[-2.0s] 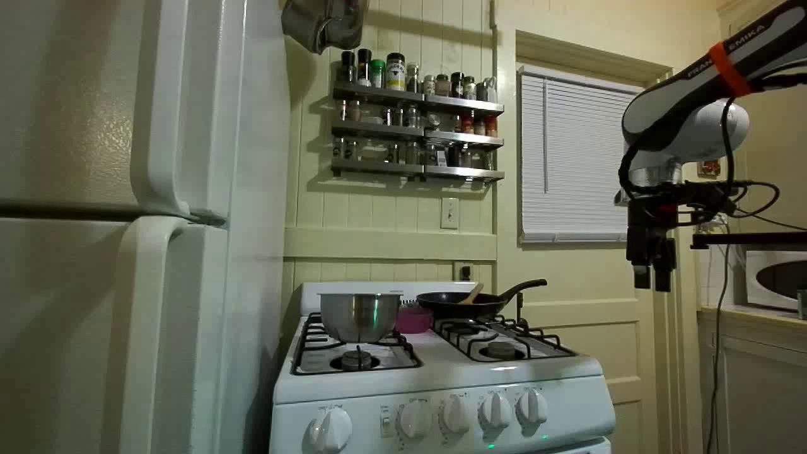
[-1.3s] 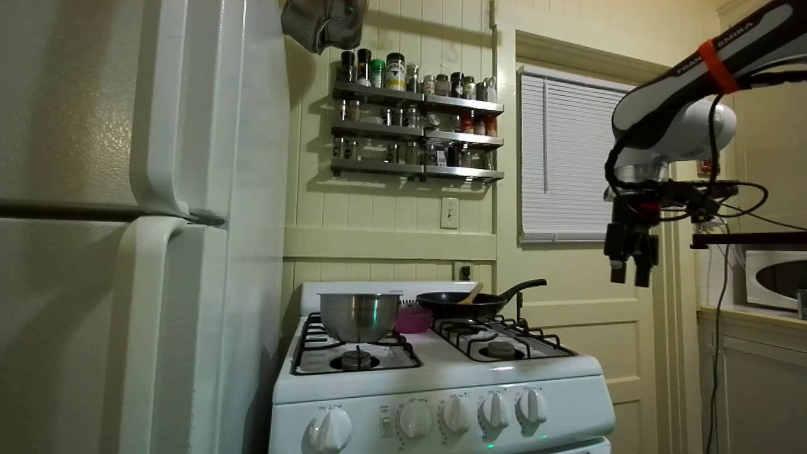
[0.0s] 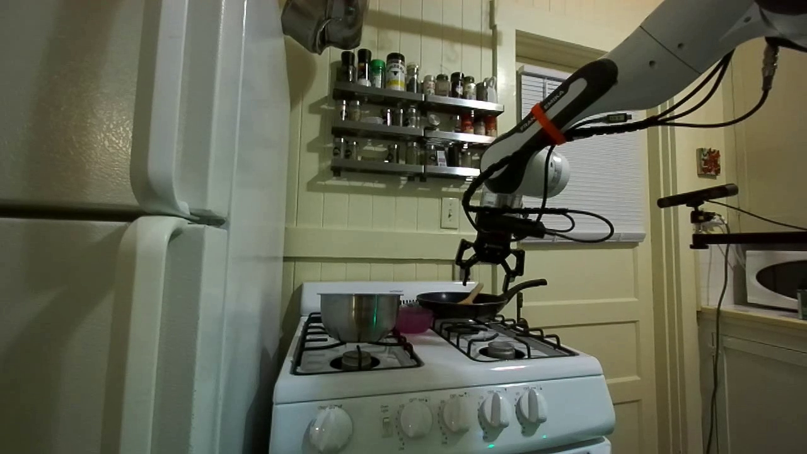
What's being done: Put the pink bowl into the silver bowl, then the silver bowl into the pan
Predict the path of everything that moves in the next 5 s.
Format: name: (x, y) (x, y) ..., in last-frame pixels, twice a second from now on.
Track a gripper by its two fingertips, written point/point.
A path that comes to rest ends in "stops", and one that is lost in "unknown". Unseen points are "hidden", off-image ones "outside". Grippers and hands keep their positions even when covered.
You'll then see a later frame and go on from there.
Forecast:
pink bowl: (412, 320) (412, 320) (412, 320) (412, 320) (408, 319) (405, 315) (397, 292) (387, 265) (377, 238) stops
gripper: (503, 292)/(466, 287) (482, 299)/(447, 288) (451, 311)/(421, 298) (438, 320)/(415, 306) (426, 321)/(419, 317) (424, 321)/(423, 320) (404, 304)/(403, 303) (405, 282)/(405, 281) (399, 249)/(398, 248) stops

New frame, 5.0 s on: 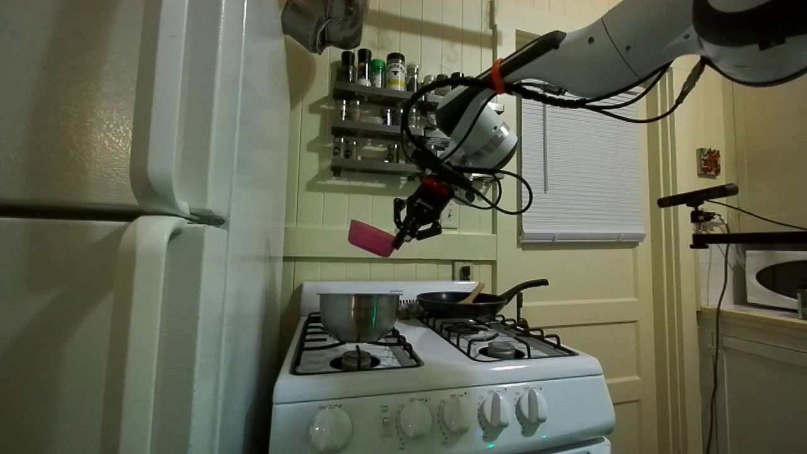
pink bowl: (372, 238) (358, 273) (358, 285) hidden hidden hidden hidden hidden hidden hidden hidden
gripper: (396, 250)/(395, 249) (384, 284)/(382, 283) (384, 296)/(383, 295) (387, 305)/(385, 304) (387, 306)/(368, 298) (397, 280)/(359, 265) (418, 269)/(380, 257) (425, 291)/(386, 280) (420, 304)/(384, 293) (404, 314)/(390, 309) (399, 308)/(396, 307)

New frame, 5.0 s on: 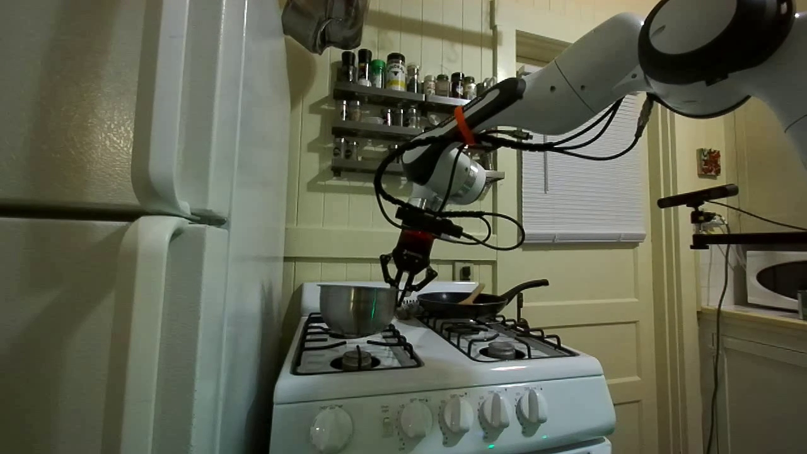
silver bowl: (358, 309) (385, 259) (432, 244) (452, 261) (439, 274) (436, 280) (439, 288) (442, 291) (448, 291) stops
gripper: (399, 308)/(396, 307) (421, 261)/(418, 260) (464, 249)/(462, 248) (479, 266)/(477, 265) (465, 280)/(463, 279) (461, 288)/(459, 286) (466, 293)/(464, 292) (468, 295)/(466, 294) (476, 291)/(474, 290) (480, 293)/(478, 292) (482, 292)/(472, 289)

